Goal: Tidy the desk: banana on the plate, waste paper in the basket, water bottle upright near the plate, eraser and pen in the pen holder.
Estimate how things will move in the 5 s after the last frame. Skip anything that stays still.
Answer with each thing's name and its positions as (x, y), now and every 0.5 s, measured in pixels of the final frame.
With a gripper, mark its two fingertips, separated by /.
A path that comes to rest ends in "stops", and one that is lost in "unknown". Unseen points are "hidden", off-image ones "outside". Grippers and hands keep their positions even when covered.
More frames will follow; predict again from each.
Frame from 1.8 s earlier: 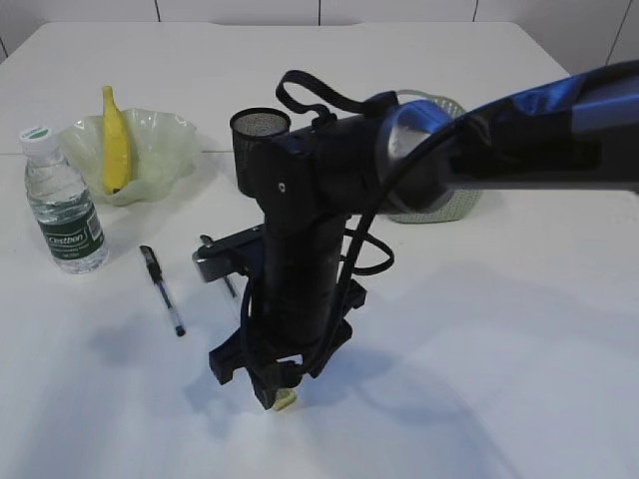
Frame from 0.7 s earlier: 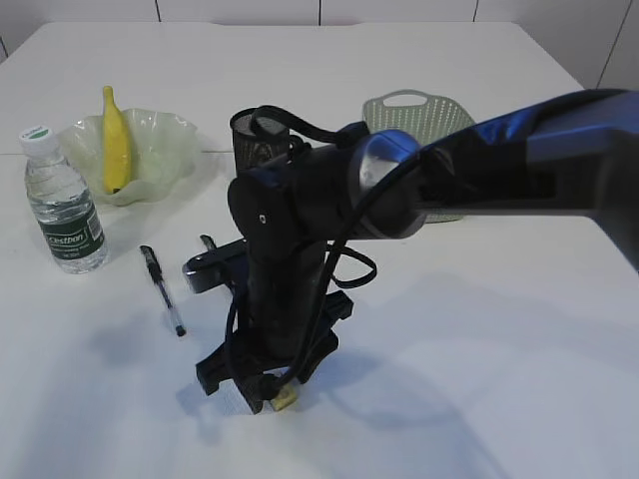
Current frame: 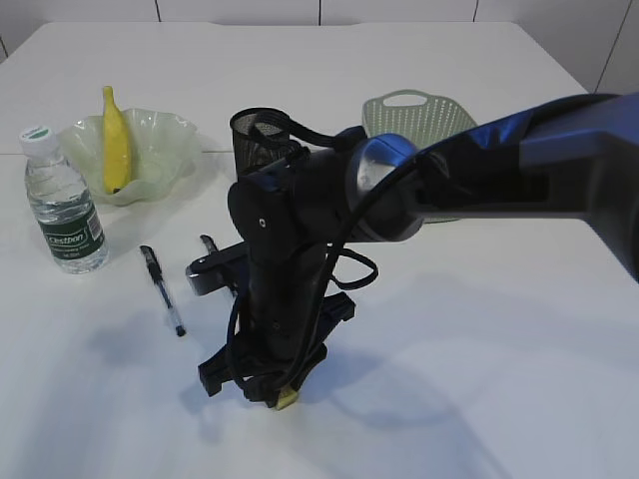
small yellow eraser: (285, 396) (286, 389) (302, 322) (306, 233) (310, 143) (296, 135) hidden hidden hidden hidden hidden
robot's right gripper: (271, 399)/(285, 390) (274, 390)/(284, 382) (288, 322)/(298, 315) (347, 245)/(356, 240) (305, 142)/(315, 139) (295, 127)/(304, 124) (294, 104)/(303, 101) (291, 96)/(300, 94) (288, 90)/(296, 88) (289, 102)/(297, 101) (307, 93)/(315, 91)

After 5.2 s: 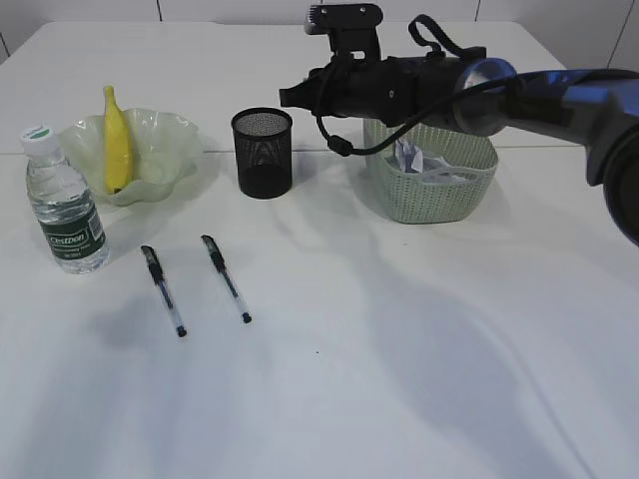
small yellow eraser: hidden hidden hidden hidden hidden hidden (272, 92) (275, 98) (272, 106) (269, 134) (265, 162)
robot's right gripper: (308, 94)/(317, 93) (302, 89)/(311, 89) (302, 92)/(310, 93) (308, 106)/(316, 106) (288, 101)/(296, 100) (282, 113)/(290, 112) (264, 90)/(272, 90) (270, 91)/(277, 93) (269, 90)/(278, 91) (267, 89)/(280, 92) (258, 76)/(282, 80)

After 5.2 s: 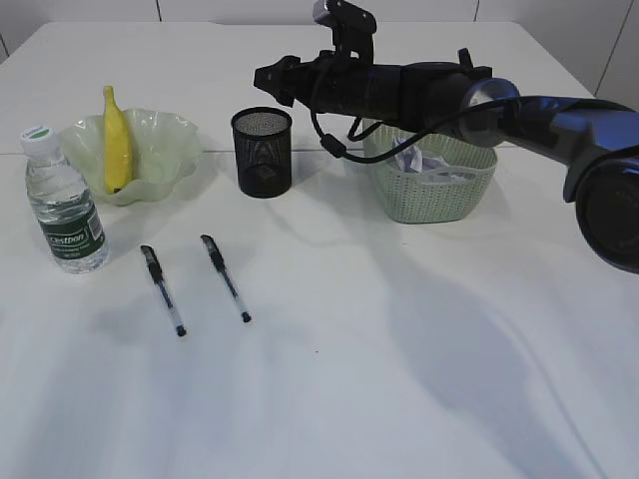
robot's right gripper: (258, 81)/(282, 85) (262, 109)/(285, 112) (300, 127)/(326, 128) (338, 120)/(367, 121) (359, 107)/(392, 108) (406, 148)/(442, 147) (327, 206)/(364, 196) (244, 219)/(278, 212) (206, 230)/(237, 224) (215, 267)/(244, 260) (215, 287)/(243, 279)

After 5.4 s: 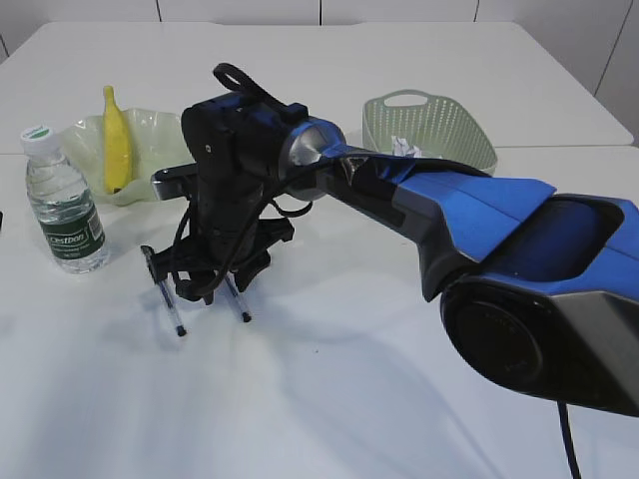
clear pen with black cap: (226, 278) (226, 278) (226, 278) (223, 280) (218, 271) (222, 245) (247, 214) (321, 127) (363, 63) (384, 64) (374, 85)
robot's left gripper: outside outside outside outside outside outside outside outside (51, 146)/(71, 129) (73, 89)/(79, 66) (74, 76)/(78, 53)
robot's right gripper: (210, 296)/(238, 286) (214, 294)/(242, 284) (216, 299)/(243, 289) (221, 297)/(237, 291) (224, 297)/(228, 295) (211, 249)/(215, 248) (250, 230)/(253, 229) (335, 158)/(339, 157) (368, 91)/(373, 89) (398, 74)/(402, 72) (377, 124)/(381, 121)

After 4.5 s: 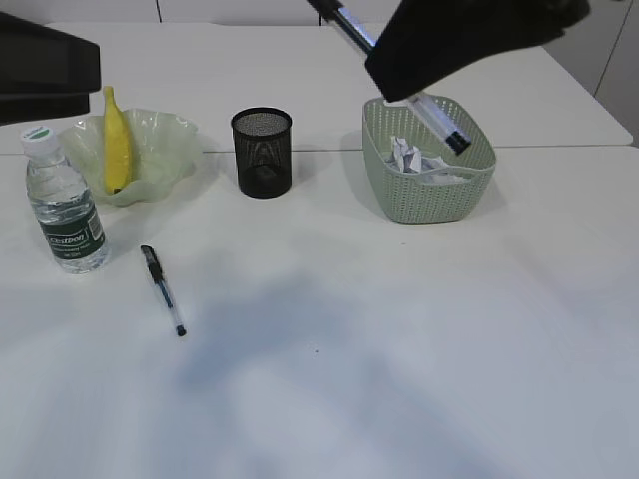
clear pen with black cap: (384, 63) (376, 85) (338, 85) (300, 86) (262, 86) (262, 86) (263, 86) (263, 85) (259, 81) (234, 54) (210, 27)
robot's left gripper: (73, 88)/(79, 66) (74, 77)/(78, 54) (72, 32)/(73, 12) outside (200, 20)/(204, 7) (210, 23)/(209, 15) outside outside outside outside outside
robot's right gripper: (393, 75)/(398, 73) (380, 119)/(384, 116) (311, 104)/(316, 102) (264, 107)/(268, 105) (262, 106)/(266, 103) (262, 106)/(267, 103) (262, 106)/(267, 103) (262, 107)/(267, 104) (264, 109)/(268, 106) (242, 99)/(279, 80) (239, 124)/(301, 84)

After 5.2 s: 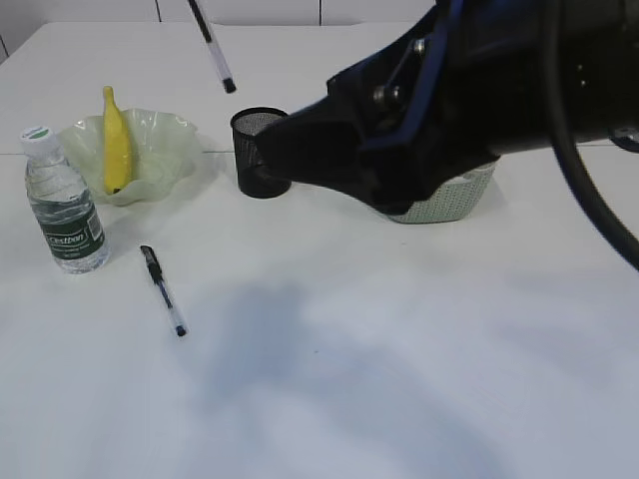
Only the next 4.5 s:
clear pen with black cap: (200, 16) (220, 28) (236, 40) (243, 52) (251, 63) (251, 94) (251, 124) (259, 137) (273, 138) (273, 138)
robot's left gripper: outside outside outside outside (248, 29)/(252, 30) (250, 53)/(254, 54) (241, 52)/(249, 54) (236, 48)/(253, 52) outside (198, 53)/(216, 54)
robot's right gripper: (275, 156)/(331, 108) (385, 197)/(438, 155) (486, 161)/(548, 127) (539, 147)/(604, 117) (548, 146)/(613, 114) (554, 142)/(618, 109) (557, 141)/(619, 108) (559, 139)/(621, 106) (563, 135)/(625, 100) (569, 139)/(631, 105)

